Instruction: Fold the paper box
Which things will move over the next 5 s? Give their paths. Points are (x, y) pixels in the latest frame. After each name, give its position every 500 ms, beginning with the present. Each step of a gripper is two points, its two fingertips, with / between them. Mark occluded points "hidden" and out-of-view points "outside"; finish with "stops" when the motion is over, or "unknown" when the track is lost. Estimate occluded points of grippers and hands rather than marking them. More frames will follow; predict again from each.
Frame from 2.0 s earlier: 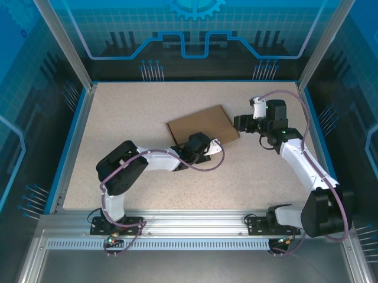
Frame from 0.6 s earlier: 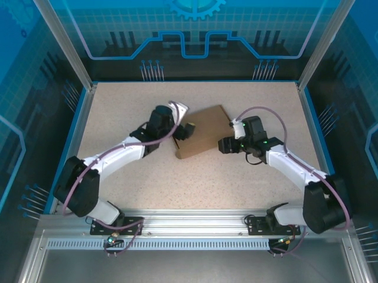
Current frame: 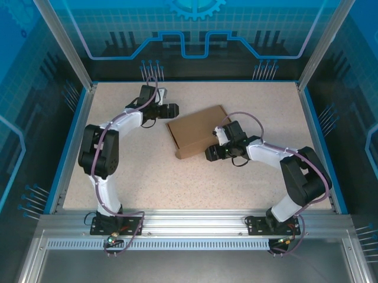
brown cardboard box: (202, 131) (202, 131) (203, 131) (204, 131) (206, 132) (208, 135) (211, 139) stops
robot's left gripper: (162, 111)/(176, 111) (171, 112)/(183, 111) (179, 134)/(189, 132) (182, 124)/(191, 122) (188, 129)/(193, 128) (193, 131)/(198, 130) (192, 133)/(197, 132) stops
robot's right gripper: (207, 155)/(218, 152) (208, 150)/(219, 148) (221, 135)/(231, 137) (215, 137)/(224, 140) (214, 134)/(221, 136) (216, 133)/(224, 134) (223, 145)/(233, 147) (219, 146)/(229, 149) (218, 143)/(226, 146) (220, 143)/(228, 146) (227, 145)/(233, 148)

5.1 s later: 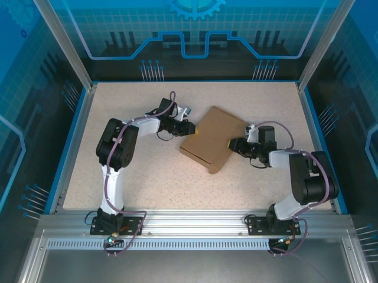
brown cardboard box: (213, 139) (213, 138) (213, 136) (212, 135) (210, 132) (210, 131) (208, 132) (205, 134) (202, 136) stops
robot's left gripper: (193, 134)/(196, 133) (194, 137)/(196, 136) (199, 144)/(201, 143) (194, 141)/(200, 138) (173, 132)/(187, 133) (191, 137)/(207, 148) (195, 139)/(203, 146) (185, 137)/(190, 145) (180, 138)/(183, 146) stops
robot's right gripper: (228, 145)/(232, 147) (227, 138)/(228, 138) (219, 129)/(220, 130) (213, 126)/(215, 126) (210, 122)/(212, 122) (210, 122)/(211, 122) (209, 121)/(213, 122) (225, 104)/(234, 100) (230, 115)/(236, 109) (232, 113)/(232, 113) (232, 113)/(232, 113)

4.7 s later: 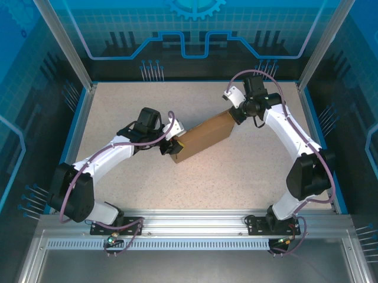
robot's left gripper: (180, 139)/(184, 146) (180, 138)/(183, 146) (180, 138)/(184, 146) (172, 125)/(183, 136) (161, 133)/(168, 136) (165, 133)/(165, 133) (170, 129)/(170, 129) (171, 129)/(171, 129) (170, 132)/(171, 131) (163, 136)/(174, 135) (165, 129)/(174, 124)

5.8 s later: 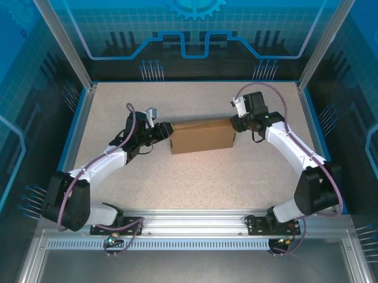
brown cardboard box: (203, 136) (203, 135) (203, 134) (203, 134) (203, 134) (203, 135) (203, 136) (203, 134) (202, 120) (201, 116) (200, 124)
robot's left gripper: (168, 131)/(173, 128) (168, 130)/(173, 128) (168, 131)/(173, 129) (165, 133)/(175, 128) (167, 129)/(171, 126) (168, 129)/(170, 128) (168, 129)/(170, 128) (168, 127)/(170, 126) (169, 112)/(171, 110) (169, 112)/(171, 111) (169, 138)/(173, 137)
robot's right gripper: (234, 122)/(240, 119) (234, 118)/(244, 115) (231, 114)/(238, 114) (232, 117)/(235, 117) (232, 117)/(235, 117) (233, 119)/(239, 120) (233, 124)/(235, 125) (232, 124)/(234, 124) (231, 102)/(232, 102) (231, 111)/(232, 111) (228, 135)/(230, 135)

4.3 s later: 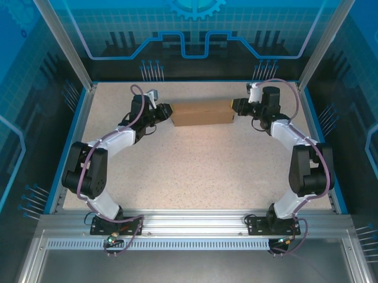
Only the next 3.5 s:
brown cardboard box: (202, 113) (200, 122) (200, 126) stops
robot's left gripper: (169, 110)/(172, 109) (169, 130)/(171, 129) (170, 141)/(175, 140) (166, 135)/(177, 134) (127, 123)/(148, 120) (115, 128)/(136, 125) (121, 135)/(140, 134) (121, 134)/(141, 133)
robot's right gripper: (231, 103)/(232, 102) (228, 128)/(231, 128) (227, 137)/(231, 137) (231, 132)/(240, 131) (253, 127)/(276, 127) (248, 132)/(268, 131) stops

